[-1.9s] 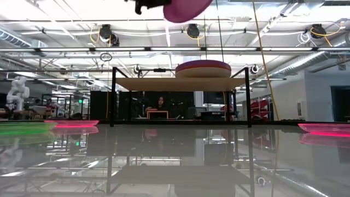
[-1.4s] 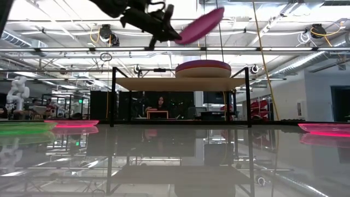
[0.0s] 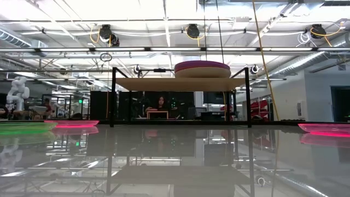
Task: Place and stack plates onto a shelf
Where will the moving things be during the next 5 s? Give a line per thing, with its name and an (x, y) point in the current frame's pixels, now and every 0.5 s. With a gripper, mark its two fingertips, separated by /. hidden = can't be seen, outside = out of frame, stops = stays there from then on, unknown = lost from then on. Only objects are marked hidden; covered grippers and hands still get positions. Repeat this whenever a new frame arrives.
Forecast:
translucent pink plate: (335, 129) (335, 129) (335, 129) (335, 129) (335, 129) (335, 129) (331, 128) (324, 126) (310, 113) (262, 53) (214, 15)
robot's left gripper: outside (119, 4)/outside (117, 13)/(115, 5) (118, 21)/(117, 12) (119, 24)/(117, 16) (119, 25)/(118, 17) stops
robot's right gripper: outside outside outside (278, 60)/(273, 64) (314, 103)/(311, 103) (318, 112)/(316, 109) (315, 116)/(315, 113) (329, 131)/(328, 128) (329, 110)/(329, 110) outside outside

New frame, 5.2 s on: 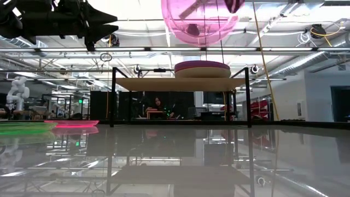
translucent pink plate: (201, 10) (177, 10) (166, 29) (156, 50) (149, 66) (151, 75) stops
robot's left gripper: (119, 27)/(118, 19) (119, 28)/(118, 19) (119, 28)/(118, 19) (119, 28)/(118, 20) (119, 29)/(119, 21) (119, 29)/(119, 22) (119, 30)/(119, 22) (119, 38)/(119, 32) (106, 63)/(110, 60) (98, 91)/(102, 91) (85, 111)/(89, 114)
robot's right gripper: outside outside outside (153, 17)/(153, 17) (149, 55)/(149, 55) (150, 60)/(150, 60) (151, 43)/(153, 44) (175, 8)/(175, 11) outside (222, 0)/(223, 1) (217, 12)/(219, 13)

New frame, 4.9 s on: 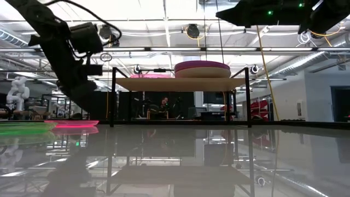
translucent pink plate: (72, 124) (72, 124) (75, 118) (78, 112) (103, 96) (129, 81) (150, 70) (151, 76) stops
robot's left gripper: (88, 109)/(91, 112) (78, 120)/(82, 124) (76, 123)/(79, 126) (90, 107)/(90, 107) (111, 50)/(111, 50) (149, 52)/(149, 52) (150, 57)/(151, 59) (144, 49)/(146, 51) (119, 38)/(123, 37) (112, 43)/(115, 41) (115, 39)/(117, 36)
robot's right gripper: (217, 12)/(219, 12) (217, 12)/(219, 13) (218, 11)/(219, 12) outside/(223, 1) outside outside outside outside outside (245, 37)/(240, 43) (343, 95)/(331, 104)

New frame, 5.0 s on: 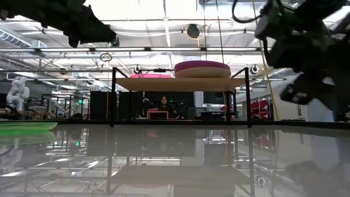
translucent orange plate: hidden hidden hidden hidden (234, 78) (168, 43) (151, 59) (150, 73) stops
robot's left gripper: (115, 39)/(117, 36) (115, 39)/(116, 34) (112, 43)/(113, 37) (111, 43)/(112, 37) (116, 44)/(119, 39) (119, 44)/(121, 40) (119, 43)/(121, 39) (119, 43)/(121, 39) (114, 57)/(116, 52) (77, 89)/(78, 88) (36, 124)/(38, 125)
robot's right gripper: (343, 95)/(331, 104) outside outside outside (223, 58)/(223, 58) (176, 21)/(176, 21) (165, 48)/(165, 48) (165, 52)/(167, 53) outside outside outside

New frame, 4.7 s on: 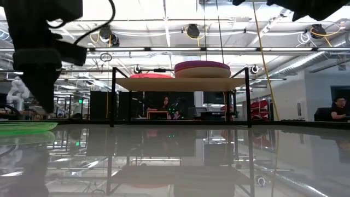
translucent green plate: (23, 128) (20, 123) (26, 112) (54, 81) (93, 54) (143, 50) (151, 70) (151, 73) stops
robot's left gripper: (53, 110)/(54, 111) (37, 130)/(40, 132) (31, 133)/(33, 134) (59, 94)/(59, 94) (95, 40)/(95, 40) (145, 41)/(145, 41) (147, 74)/(147, 74) (145, 56)/(145, 59) outside outside (88, 10)/(87, 4)
robot's right gripper: outside outside outside outside outside outside outside outside outside outside (251, 3)/(247, 9)

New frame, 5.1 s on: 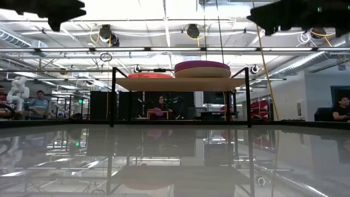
robot's left gripper: (88, 13)/(86, 6) (95, 39)/(93, 33) (92, 34)/(90, 30) (89, 53)/(87, 48) (88, 51)/(87, 50) (86, 49)/(86, 49) stops
robot's right gripper: (252, 8)/(247, 13) (257, 35)/(253, 39) (261, 33)/(257, 38) (266, 49)/(262, 51) (263, 60)/(262, 60) stops

